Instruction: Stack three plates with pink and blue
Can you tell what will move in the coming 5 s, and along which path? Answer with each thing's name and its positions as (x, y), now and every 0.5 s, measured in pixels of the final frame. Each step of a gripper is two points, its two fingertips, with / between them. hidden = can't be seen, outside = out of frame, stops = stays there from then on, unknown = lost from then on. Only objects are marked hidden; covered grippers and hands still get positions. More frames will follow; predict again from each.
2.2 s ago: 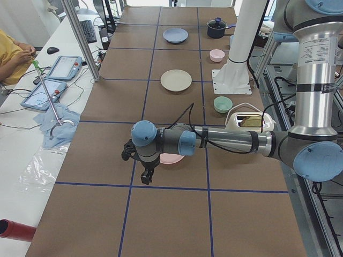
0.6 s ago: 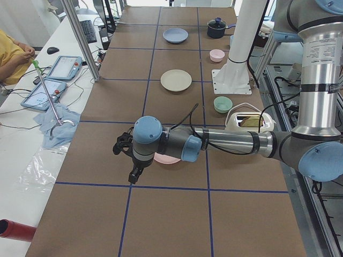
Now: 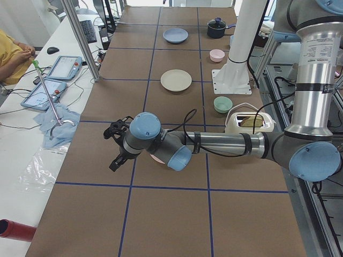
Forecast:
pink plate: (168, 147) (168, 147) (168, 147) (168, 147) (168, 147) (170, 146) (172, 136) (172, 110) (172, 84) (173, 80) (175, 80)
robot's left gripper: (116, 166)/(131, 152) (130, 161)/(143, 148) (151, 162)/(159, 148) (160, 167)/(166, 154) (163, 168)/(166, 161) (165, 165)/(165, 164) (165, 154)/(165, 154) (159, 119)/(159, 119) (167, 91)/(167, 90) (174, 86)/(174, 85) (173, 87)/(173, 85)

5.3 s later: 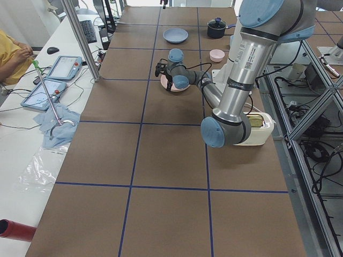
blue plate: (175, 35) (175, 35) (175, 35) (175, 35) (173, 37) (167, 40) (160, 44) (164, 53) (170, 64) (175, 75) (176, 78)
robot's left gripper: (168, 91)/(170, 83) (162, 101)/(168, 90) (161, 101)/(167, 90) (161, 101)/(167, 90) (162, 101)/(167, 90) (161, 101)/(167, 90) (153, 112)/(161, 101) (148, 144)/(156, 131) (146, 159)/(153, 144) (148, 158)/(155, 143) (149, 158)/(156, 143)
robot's right gripper: (164, 10)/(161, 6) (171, 22)/(170, 18) (176, 27)/(174, 23) (176, 30)/(175, 29) (175, 31)/(175, 30) (171, 32)/(171, 32) (160, 36)/(160, 36) (156, 45)/(156, 45) (168, 54)/(168, 54) (176, 64)/(176, 63) (170, 62)/(171, 59)

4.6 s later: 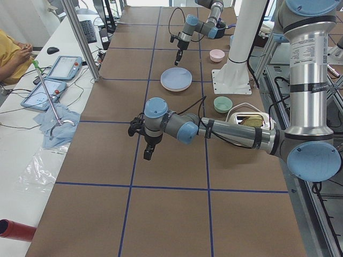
robot's left gripper: (149, 158)/(155, 143) (150, 159)/(156, 144) (152, 166)/(158, 150) (157, 182)/(159, 163) (156, 181)/(158, 162) (154, 187)/(158, 168) (154, 189)/(158, 170) (154, 189)/(158, 170) (155, 190)/(159, 171) (157, 195)/(160, 176) (164, 202)/(166, 182)
robot's right gripper: (176, 65)/(176, 63) (167, 59)/(168, 54) (155, 36)/(154, 30) (158, 17)/(155, 12) (169, 11)/(166, 6) (173, 8)/(170, 4) stops

